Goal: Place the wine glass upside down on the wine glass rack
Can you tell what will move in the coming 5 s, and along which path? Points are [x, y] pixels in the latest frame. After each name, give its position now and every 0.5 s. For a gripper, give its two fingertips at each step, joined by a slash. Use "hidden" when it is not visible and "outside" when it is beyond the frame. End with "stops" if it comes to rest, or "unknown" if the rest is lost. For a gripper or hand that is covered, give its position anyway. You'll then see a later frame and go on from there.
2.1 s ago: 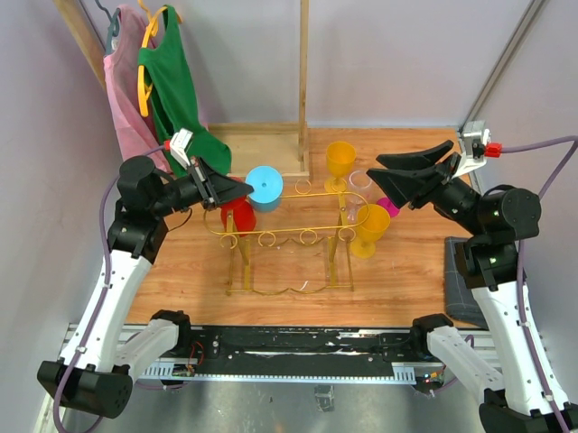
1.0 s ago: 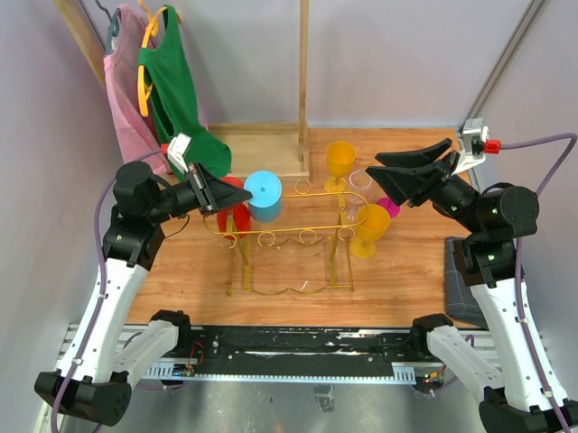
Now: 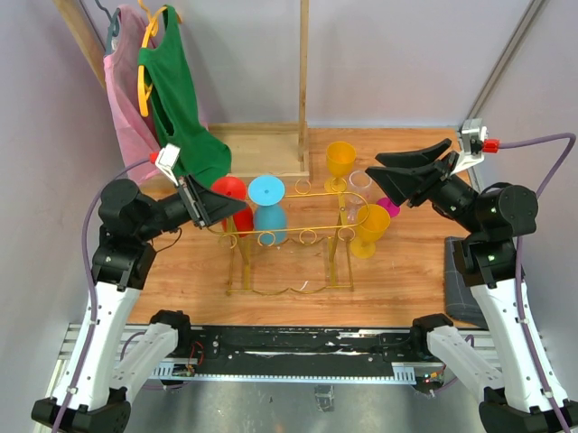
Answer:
yellow wine glass: [369, 230] [369, 230] [369, 230] [369, 230] [369, 230] [370, 230] [394, 219] [407, 194] [366, 156] [325, 119] [310, 94]
robot's left gripper: [243, 204]/[246, 203] [227, 199]/[233, 204] [221, 198]/[229, 203] [221, 198]/[230, 203] [223, 199]/[231, 204] [223, 199]/[231, 204] [221, 198]/[229, 203] [222, 195]/[230, 200] [228, 191]/[234, 196] [240, 181]/[241, 187] [240, 173]/[239, 179]
robot's right gripper: [369, 167]/[377, 155] [376, 142]/[392, 140] [385, 178]/[400, 178] [388, 213]/[399, 212] [382, 219]/[392, 219] [386, 220]/[387, 220] [416, 215]/[417, 215] [455, 194]/[457, 194] [436, 141]/[437, 141] [365, 112]/[366, 111] [339, 77]/[339, 77]

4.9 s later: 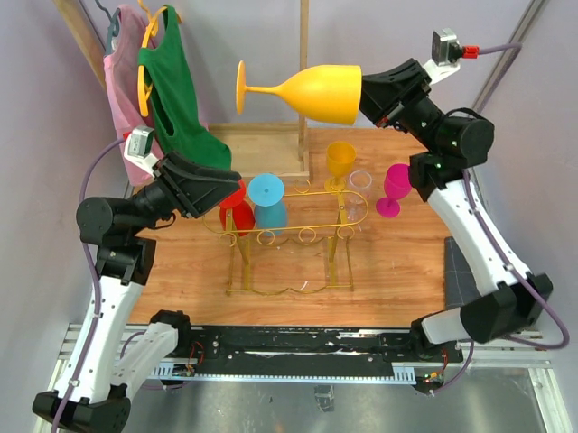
yellow wine glass: [309, 93] [321, 101] [318, 119] [286, 138] [279, 137] [266, 140] [260, 141] [260, 127] [282, 132] [294, 144] [296, 149]
robot's left gripper: [240, 174]/[239, 180] [245, 160]/[237, 167] [242, 147]/[221, 149] [236, 146]/[211, 148] [220, 153]/[218, 153] [213, 154]/[212, 154] [203, 165]/[203, 165] [231, 140]/[231, 141] [270, 133]/[270, 133] [283, 141]/[283, 141] [286, 143]/[286, 143]
robot's right gripper: [339, 80]/[339, 80] [339, 89]/[339, 88] [334, 106]/[333, 106] [300, 122]/[300, 122] [292, 120]/[292, 120] [293, 121]/[288, 118] [331, 116]/[326, 111] [369, 154]/[371, 143] [385, 193]/[391, 182] [389, 199]/[396, 189] [389, 198]/[396, 188]

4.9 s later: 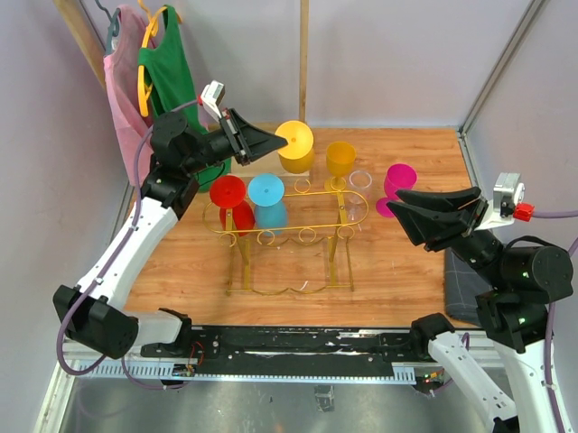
yellow wine glass: [295, 147] [300, 162] [302, 175] [301, 184] [302, 192] [299, 193] [299, 193] [300, 193] [303, 198] stops
robot's left gripper: [286, 141]/[286, 140] [291, 155]/[291, 154] [295, 167]/[295, 167] [296, 178]/[296, 178] [293, 185]/[294, 184] [290, 188]/[293, 185] [288, 189]/[291, 186] [286, 192]/[289, 190] [282, 196]/[285, 194] [269, 196]/[273, 196] [247, 196]/[253, 198]
robot's right gripper: [389, 198]/[396, 188] [389, 197]/[396, 187] [388, 196]/[395, 188] [387, 197]/[394, 189] [386, 198]/[392, 189] [386, 197]/[392, 189] [386, 197]/[393, 189] [387, 197]/[393, 189] [387, 198]/[394, 189] [391, 172]/[400, 168] [390, 166]/[402, 166]

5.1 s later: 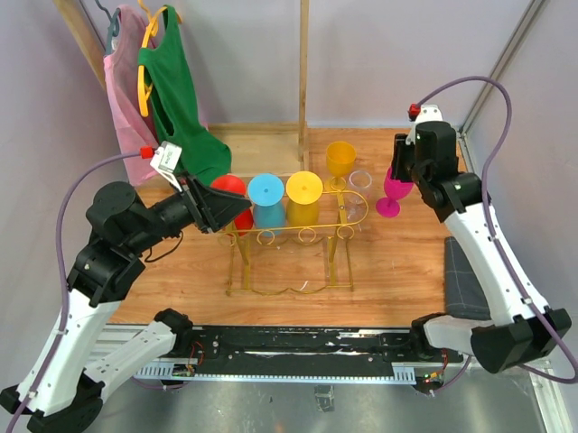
pink wine glass: [396, 189] [396, 189] [397, 189] [400, 188] [415, 178] [416, 147] [380, 130] [333, 136] [317, 152] [294, 157] [280, 160]
robot's left gripper: [244, 197]/[251, 200] [245, 205]/[252, 208] [243, 208]/[250, 212] [241, 208]/[249, 213] [242, 207]/[249, 211] [253, 198]/[259, 202] [272, 188]/[274, 193] [256, 168]/[249, 171] [251, 165]/[235, 166] [239, 169]/[222, 171] [224, 175]/[223, 176]
robot's right gripper: [394, 163]/[406, 163] [387, 171]/[398, 170] [384, 178]/[393, 177] [387, 180]/[388, 180] [404, 168]/[405, 168] [426, 154]/[428, 155] [385, 144]/[385, 143] [370, 149]/[369, 148] [347, 165]/[347, 164] [328, 163]/[327, 162] [316, 163]/[314, 160]

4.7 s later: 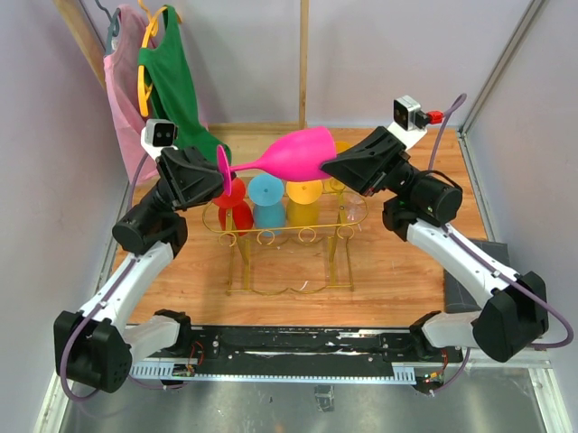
pink wine glass: [287, 158] [273, 161] [273, 147] [277, 135] [296, 130] [309, 119] [316, 137] [324, 148] [336, 156] [339, 164] [341, 173]
robot's left gripper: [233, 172]/[224, 173] [223, 178]/[222, 178] [223, 183]/[222, 183] [250, 148]/[250, 148] [283, 138]/[283, 138] [298, 123]/[298, 122] [311, 132]/[311, 132] [318, 135]/[319, 135] [333, 145]/[333, 145] [336, 151]/[336, 151] [340, 162]/[340, 162]
robot's right gripper: [321, 163]/[321, 162] [317, 167]/[311, 159] [337, 186]/[337, 173] [371, 197]/[381, 187] [381, 209]/[393, 201] [382, 210]/[394, 203] [384, 211]/[396, 204] [388, 212]/[399, 204] stops

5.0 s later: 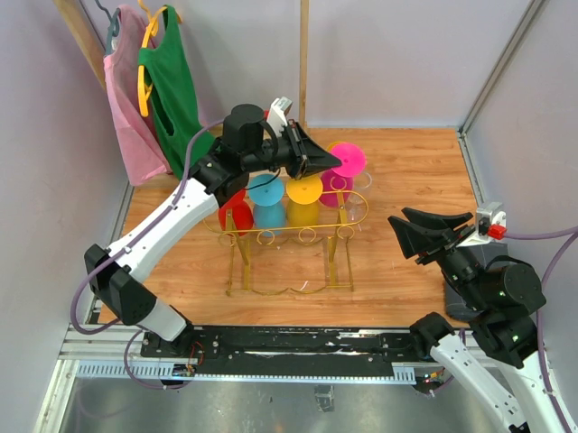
pink wine glass: [341, 174] [338, 179] [340, 182] [339, 186] [337, 191] [337, 196] [338, 200] stops
robot's left gripper: [340, 163]/[340, 162] [335, 167]/[335, 167] [338, 173]/[339, 172] [338, 177]/[338, 177] [336, 181]/[336, 181] [334, 190]/[335, 189] [334, 196]/[336, 193] [331, 199]/[335, 195] [324, 202]/[326, 198] [315, 199]/[318, 197] [289, 197]/[293, 199]
robot's right gripper: [391, 214]/[403, 207] [390, 214]/[402, 207] [388, 214]/[400, 207] [389, 213]/[400, 206] [388, 214]/[399, 207] [387, 214]/[398, 207] [387, 212]/[398, 205] [386, 212]/[397, 205] [386, 212]/[398, 205] [395, 183]/[415, 181] [387, 133]/[406, 134]

